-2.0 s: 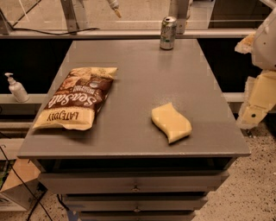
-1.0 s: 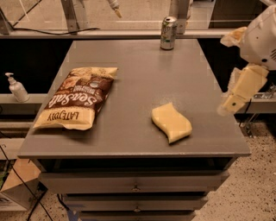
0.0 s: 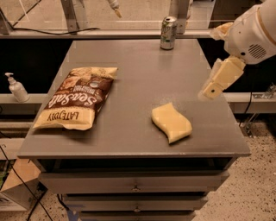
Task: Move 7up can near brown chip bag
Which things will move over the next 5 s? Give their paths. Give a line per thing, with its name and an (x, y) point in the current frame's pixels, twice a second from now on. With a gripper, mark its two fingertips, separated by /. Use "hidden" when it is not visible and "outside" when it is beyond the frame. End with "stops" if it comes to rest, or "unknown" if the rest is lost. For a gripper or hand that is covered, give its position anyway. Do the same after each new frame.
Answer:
robot gripper with yellow fingers: (202, 97)/(211, 34) (188, 80)/(207, 23) (176, 66)/(202, 17) (167, 58)/(195, 14) (162, 52)/(191, 10) (160, 47)/(189, 7) (160, 43)/(188, 8) (159, 42)/(186, 11) (157, 40)/(183, 13) (155, 39)/(180, 15) (153, 39)/(177, 16)

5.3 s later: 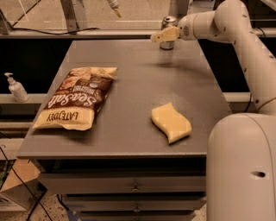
silver and green 7up can: (168, 33) (168, 33) (168, 33) (168, 33) (166, 34) (166, 30) (164, 22) (163, 14) (161, 12) (158, 18) (152, 34)
robot gripper with yellow fingers: (152, 38)/(176, 17) (150, 38)/(173, 18) (149, 37)/(171, 19) (149, 36)/(168, 21) (155, 33)/(163, 26) (158, 29)/(163, 24) (157, 21)/(161, 16) (155, 14)/(160, 8) (153, 13)/(158, 6) (150, 20)/(155, 12) (146, 36)/(149, 26)

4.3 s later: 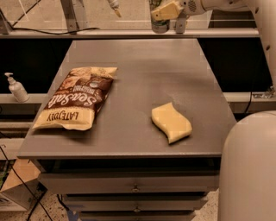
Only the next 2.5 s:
silver and green 7up can: (160, 13) (154, 28) (149, 44) (142, 59) (134, 72) (129, 81)
robot gripper with yellow fingers: (152, 14)/(157, 7) (147, 31)/(151, 21) (142, 48)/(146, 36) (137, 63)/(140, 49) (129, 76)/(132, 62) (124, 85)/(126, 70)

